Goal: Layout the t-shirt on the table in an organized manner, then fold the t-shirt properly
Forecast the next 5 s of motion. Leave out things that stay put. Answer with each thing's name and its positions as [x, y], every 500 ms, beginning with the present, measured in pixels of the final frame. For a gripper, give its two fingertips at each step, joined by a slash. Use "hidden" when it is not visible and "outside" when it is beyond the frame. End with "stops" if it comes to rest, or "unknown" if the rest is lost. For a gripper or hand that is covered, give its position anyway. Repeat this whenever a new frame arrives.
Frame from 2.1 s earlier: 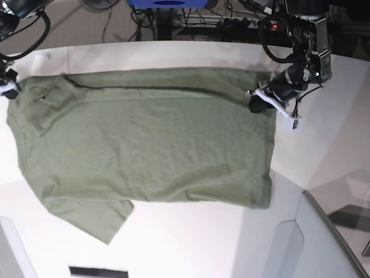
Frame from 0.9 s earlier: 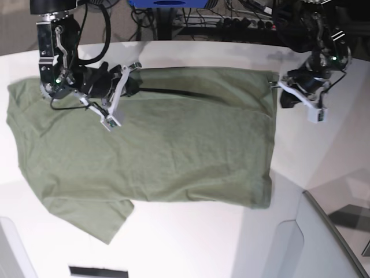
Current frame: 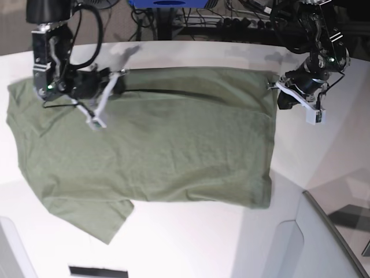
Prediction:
robot's left gripper: [282, 107]/[281, 108] [282, 108]/[282, 108] [259, 107]/[258, 107] [270, 105]/[270, 105] [275, 106]/[275, 106] [287, 118]/[286, 118] [300, 117]/[300, 117] [300, 116]/[300, 116] [300, 116]/[300, 116] [300, 116]/[300, 116] [298, 113]/[298, 113]
robot's right gripper: [125, 93]/[124, 93] [120, 115]/[120, 115] [96, 98]/[95, 98] [95, 99]/[95, 99] [47, 121]/[47, 121] [44, 120]/[43, 120] [83, 91]/[68, 87] [82, 83]/[68, 79] [78, 88]/[64, 83] [80, 87]/[66, 82] [81, 86]/[66, 81]

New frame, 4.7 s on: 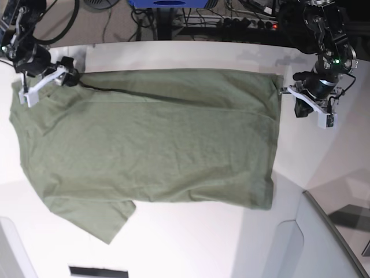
robot's left gripper: [299, 114]/[299, 114] [298, 112]/[298, 112] [298, 112]/[298, 112] [298, 112]/[298, 112] [296, 116]/[296, 116] [319, 103]/[319, 103] [326, 93]/[326, 93] [324, 93]/[324, 93] [310, 134]/[310, 134] [267, 141]/[267, 141] [268, 111]/[268, 111]
robot's right gripper: [78, 86]/[64, 81] [81, 90]/[67, 85] [76, 89]/[76, 89] [75, 110]/[75, 110] [71, 136]/[70, 136] [63, 138]/[63, 138] [75, 115]/[75, 114] [68, 129]/[68, 129] [27, 171]/[22, 169] [38, 147]/[38, 147] [38, 129]/[37, 129]

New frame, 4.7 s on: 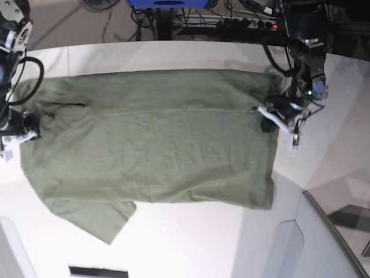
green t-shirt: [146, 142] [148, 135] [150, 128] [151, 125] [151, 125] [151, 125] [151, 125] [151, 125] [151, 124] [153, 123] [153, 114]
robot's left gripper: [265, 131]/[265, 131] [270, 106]/[270, 106] [277, 106]/[277, 106] [282, 125]/[282, 125] [292, 143]/[292, 143] [315, 128]/[315, 128] [312, 138]/[312, 138] [303, 148]/[279, 154] [266, 161]/[266, 162] [279, 163]/[278, 163] [280, 135]/[279, 134]
robot's right gripper: [38, 138]/[38, 138] [42, 119]/[42, 119] [41, 112]/[41, 112] [36, 124]/[36, 124] [23, 176]/[10, 167] [38, 162]/[28, 156] [33, 161]/[32, 161] [35, 164]/[34, 163] [36, 164]/[34, 164] [33, 170]/[32, 170] [36, 136]/[34, 136]

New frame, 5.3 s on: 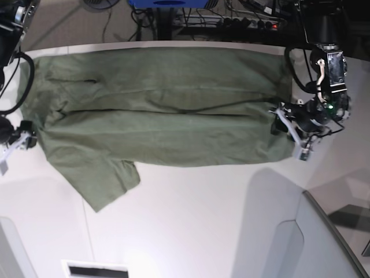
green t-shirt: [154, 113] [155, 113] [155, 113] [155, 113] [155, 113] [156, 114] [157, 119] [157, 124] [156, 119] [154, 107] [154, 105]
robot's left gripper: [292, 138]/[275, 133] [327, 138]/[304, 136] [331, 133]/[307, 132] [318, 154]/[296, 156] [293, 159]/[277, 163] [286, 183]/[285, 183] [287, 212]/[286, 212] [288, 206]/[287, 206] [283, 173]/[282, 172] [287, 147]/[286, 147] [290, 142]/[289, 142]
robot's right gripper: [37, 146]/[22, 144] [48, 164]/[33, 161] [55, 162]/[44, 159] [51, 160]/[51, 160] [51, 160]/[51, 160] [52, 177]/[52, 177] [45, 201]/[44, 201] [47, 192]/[46, 192] [46, 178]/[45, 178] [33, 163]/[32, 163] [31, 149]/[30, 149]

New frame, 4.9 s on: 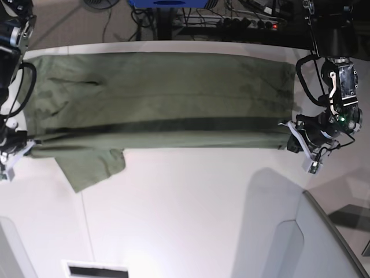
green t-shirt: [154, 105] [153, 105] [152, 104] [152, 104] [152, 104] [152, 106] [152, 112] [152, 118] [153, 120] [157, 110] [157, 110]
robot's left gripper: [292, 148]/[291, 147] [290, 135]/[289, 134] [280, 127]/[279, 127] [279, 128]/[278, 128] [279, 128]/[278, 128] [281, 144]/[280, 143] [292, 189]/[291, 188] [266, 186]/[266, 186] [269, 158]/[268, 158] [279, 150]/[279, 150] [272, 152]/[271, 152]
robot's right gripper: [30, 154]/[30, 154] [32, 145]/[31, 145] [37, 139]/[25, 138] [65, 170]/[49, 169] [70, 166]/[55, 164] [59, 179]/[58, 179] [61, 222]/[61, 222] [62, 220]/[62, 220] [63, 187]/[62, 187] [55, 164]/[55, 165] [49, 159]/[49, 159]

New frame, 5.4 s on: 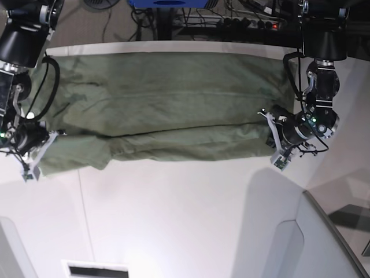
robot's left gripper: [271, 145]/[270, 145] [273, 145]/[273, 145] [275, 143]/[274, 142] [280, 144]/[279, 144] [275, 137]/[274, 136] [274, 128]/[273, 127] [275, 131]/[274, 131] [296, 154]/[276, 139] [272, 133]/[272, 133] [275, 148]/[275, 148] [338, 122]/[318, 121]
robot's right gripper: [52, 146]/[52, 146] [45, 139]/[45, 139] [59, 125]/[59, 125] [53, 130]/[53, 130] [57, 121]/[57, 121] [62, 113]/[62, 113] [64, 108]/[63, 108] [55, 145]/[40, 143] [53, 156]/[53, 156] [38, 145]/[38, 145] [42, 153]/[42, 153]

